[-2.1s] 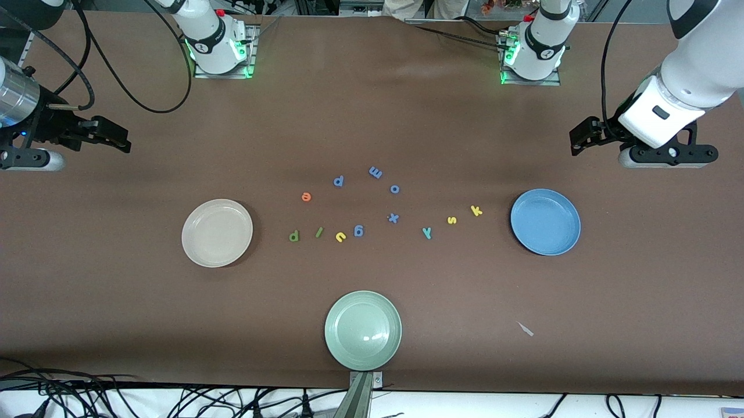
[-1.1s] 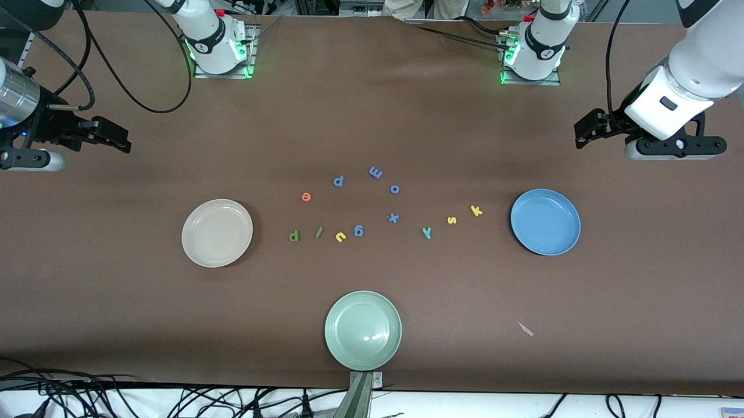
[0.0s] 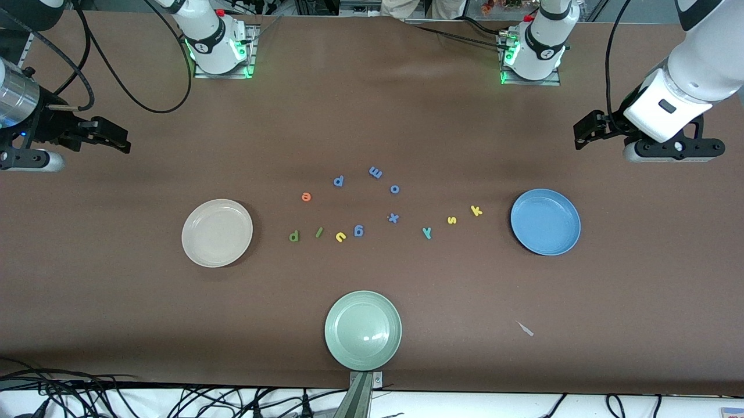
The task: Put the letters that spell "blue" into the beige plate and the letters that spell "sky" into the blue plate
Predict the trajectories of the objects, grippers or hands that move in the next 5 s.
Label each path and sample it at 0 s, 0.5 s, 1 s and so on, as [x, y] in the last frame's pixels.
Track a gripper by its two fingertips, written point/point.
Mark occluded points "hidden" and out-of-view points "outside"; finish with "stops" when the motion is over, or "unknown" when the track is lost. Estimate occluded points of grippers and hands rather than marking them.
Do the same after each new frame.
robot's left gripper: [578, 145]/[623, 144] [577, 144]/[622, 144] [578, 145]/[623, 145] [577, 145]/[622, 145] [574, 145]/[620, 146] [574, 146]/[620, 146] [573, 145]/[619, 147] [538, 161]/[580, 165] [488, 200]/[523, 193] [465, 216]/[494, 207] [463, 210]/[490, 201]
robot's right gripper: [82, 147]/[127, 149] [81, 147]/[126, 149] [81, 147]/[126, 149] [81, 147]/[126, 149] [81, 147]/[126, 149] [81, 148]/[126, 149] [81, 148]/[126, 150] [79, 150]/[124, 152] [77, 155]/[122, 158] [88, 166]/[131, 168] [134, 165]/[175, 164]

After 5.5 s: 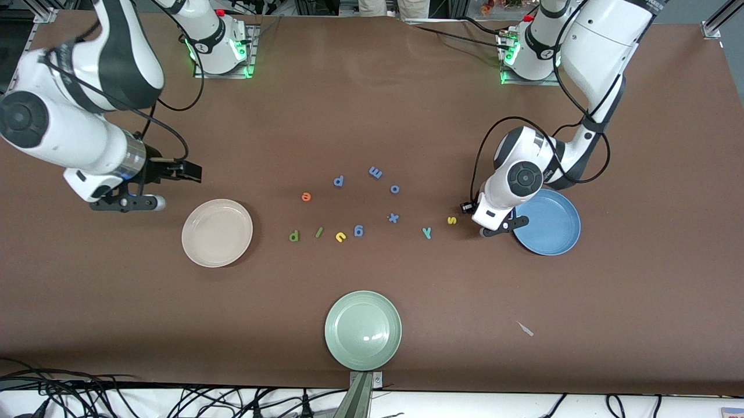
robot's left gripper: [468, 209]/[483, 205] [474, 212]/[481, 209] [512, 214]/[520, 212] [526, 218]/[545, 214] [466, 212]/[496, 203] [438, 214]/[466, 206] [445, 215]/[463, 213] [445, 217]/[463, 217] [442, 218]/[458, 218] [449, 219]/[458, 219] [495, 216]/[504, 216]
robot's right gripper: [160, 180]/[197, 180] [209, 198]/[242, 198] [250, 202]/[281, 205] [271, 202]/[301, 205] [280, 198]/[308, 201] [287, 197]/[314, 200] [293, 200]/[313, 202] [298, 201]/[310, 202] [292, 203]/[301, 204] [239, 214]/[249, 214] [215, 220]/[234, 218]

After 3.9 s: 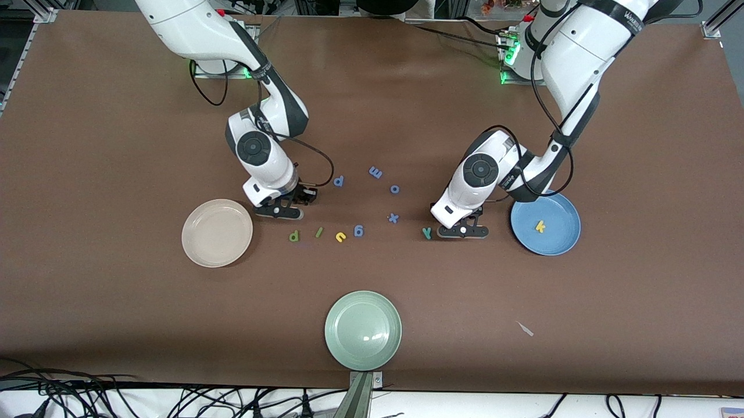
robot's left gripper: [441, 218]/[459, 218] [447, 219]/[456, 219] [485, 215]/[495, 215] [528, 217]/[541, 218] [470, 212]/[502, 210] [429, 228]/[460, 225] [416, 230]/[446, 229] [420, 229]/[439, 229] [423, 229]/[432, 229] [439, 232]/[447, 231] [508, 228]/[517, 227]
robot's right gripper: [296, 202]/[305, 203] [247, 211]/[258, 211] [216, 220]/[231, 219] [232, 218]/[256, 218] [279, 223]/[302, 227] [300, 232]/[321, 237] [309, 234]/[330, 239] [313, 233]/[325, 236] [314, 232]/[317, 233] [268, 230]/[271, 230] [226, 225]/[230, 225]

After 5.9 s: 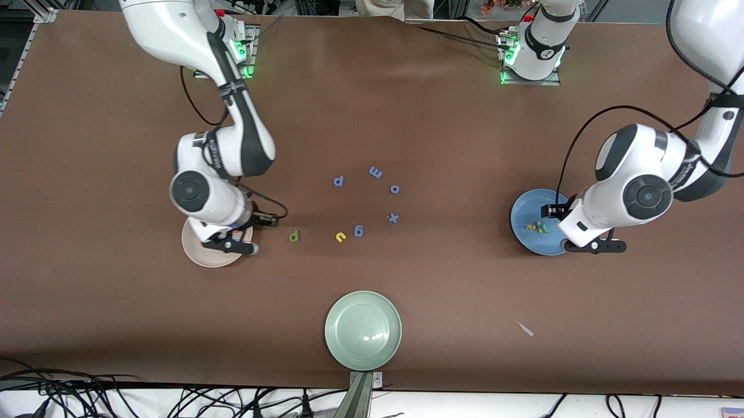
yellow letter u: [341, 237] [341, 237] [341, 237] [341, 237] [341, 237] hidden hidden hidden [220, 237] hidden hidden
robot's left gripper: [549, 213]/[578, 213] [563, 194]/[607, 194] [575, 182]/[622, 180] [574, 165]/[621, 167] [587, 164]/[634, 165] [595, 154]/[640, 156] [596, 150]/[642, 151] stops
robot's right gripper: [252, 220]/[272, 224] [299, 221]/[317, 228] [318, 230]/[336, 239] [332, 231]/[349, 241] [332, 232]/[347, 241] [331, 235]/[339, 239] [272, 236]/[282, 238] [221, 236]/[231, 236] [212, 228]/[230, 227] [246, 226]/[264, 227] [277, 229]/[296, 233]

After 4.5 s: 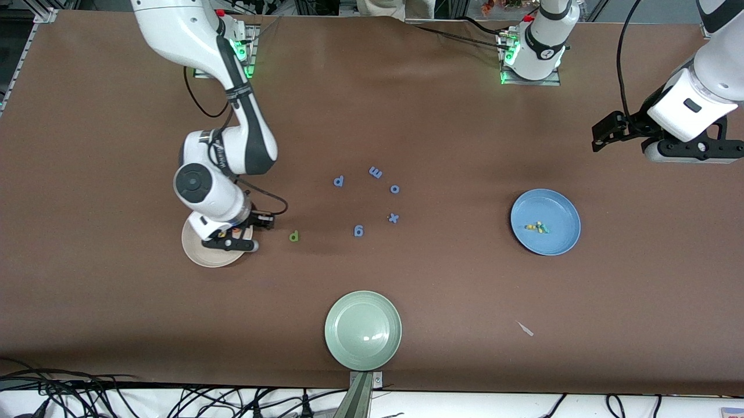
green letter b: [294, 236] [294, 236] [294, 236] [294, 236] [295, 238] [275, 240] [237, 234] [216, 228] stops
robot's right gripper: [248, 226]/[266, 227] [277, 229]/[296, 233] [279, 234]/[299, 237] [284, 235]/[303, 238] [292, 236]/[300, 237] [277, 238]/[285, 238] [218, 231]/[226, 230] [206, 225]/[220, 224] [205, 227]/[225, 225] [178, 221]/[210, 219] [137, 202]/[179, 200]

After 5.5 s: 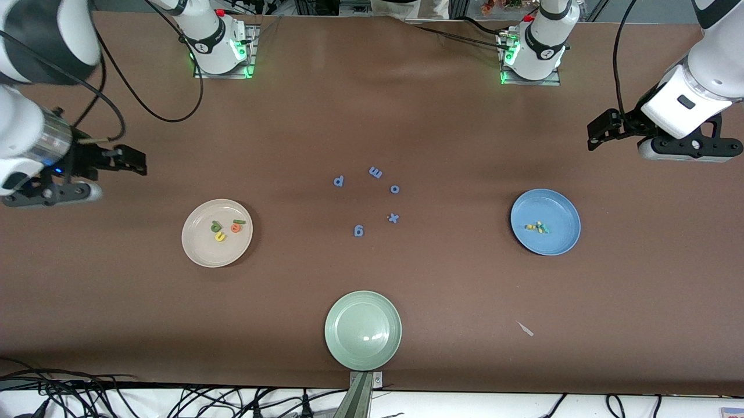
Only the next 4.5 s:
robot's right gripper: [97, 175]/[142, 170] [66, 141]/[112, 138] [63, 139]/[110, 136] [62, 139]/[109, 136] [61, 140]/[109, 137] [62, 141]/[109, 137] [56, 140]/[103, 136] stops

